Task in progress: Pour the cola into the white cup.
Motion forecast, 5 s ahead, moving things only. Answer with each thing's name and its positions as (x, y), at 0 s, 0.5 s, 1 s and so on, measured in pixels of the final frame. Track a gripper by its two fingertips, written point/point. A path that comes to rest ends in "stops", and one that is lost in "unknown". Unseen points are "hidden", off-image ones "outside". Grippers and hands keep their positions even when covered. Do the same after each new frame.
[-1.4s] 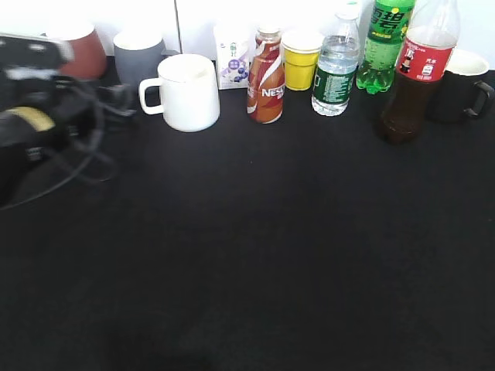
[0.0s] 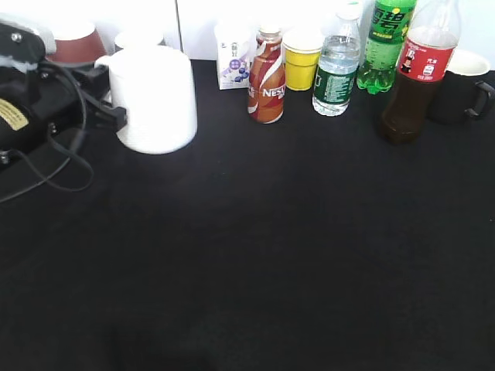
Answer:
white mug: (151, 99) (162, 102) (171, 105) (171, 105) (171, 105) (177, 113) (183, 121) (187, 131) (186, 140) stops
cola bottle with red label: (420, 68) (420, 68) (420, 68) (421, 67) (413, 65) (371, 61) (330, 57) (295, 53) (293, 60) (291, 64) (289, 64)
robot's left gripper: (108, 70)/(110, 71) (128, 70)/(131, 71) (129, 72)/(131, 73) (129, 72)/(131, 73) (129, 72)/(131, 73) (133, 73)/(136, 74) (143, 73)/(145, 74) (150, 90)/(153, 92) (150, 100)/(152, 102) stops
robot's right gripper: outside outside (406, 113)/(453, 112) (380, 91)/(417, 88) (380, 93)/(408, 89) (374, 54)/(397, 44) (288, 64)/(308, 45) (288, 72)/(301, 43) (305, 62)/(314, 33) (307, 59)/(312, 31) (308, 54)/(312, 27)

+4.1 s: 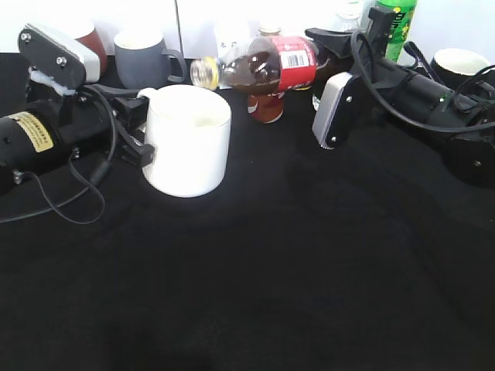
white mug: (186, 140) (186, 140) (186, 142) (182, 127) (174, 103) (170, 95) (178, 94) stops
cola bottle with red label: (292, 63) (290, 64) (288, 64) (296, 54) (309, 38) (367, 46) (385, 49) (422, 36) (405, 46) (404, 51) (403, 59)
robot's left gripper: (150, 100)/(152, 102) (149, 100)/(152, 102) (149, 101)/(152, 102) (150, 100)/(152, 102) (133, 70)/(136, 71) (117, 74)/(119, 75) (144, 75)/(154, 77) (93, 84)/(110, 87) (90, 71)/(107, 75) stops
robot's right gripper: (305, 62)/(313, 34) (307, 56)/(312, 29) (308, 53)/(312, 26) (304, 53)/(309, 26) (291, 54)/(309, 29) (338, 56)/(362, 51) (355, 76)/(380, 72) (408, 39)/(437, 40) (385, 72)/(408, 72) (380, 78)/(404, 77) (378, 86)/(403, 85)

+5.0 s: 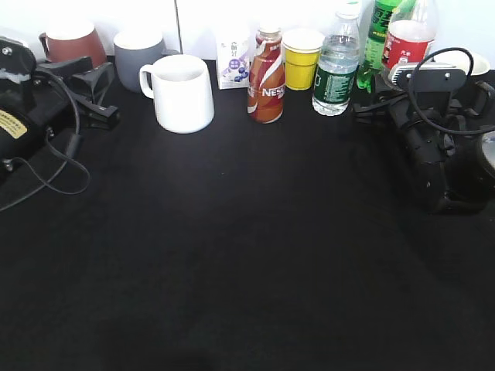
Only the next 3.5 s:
robot's left gripper: (89, 68)/(107, 72) (89, 68)/(107, 72) (89, 67)/(107, 71) (53, 174)/(72, 176) outside outside outside outside
robot's right gripper: (378, 86)/(403, 85) (369, 98)/(407, 97) (379, 104)/(420, 102) (398, 173)/(444, 171) outside outside outside outside

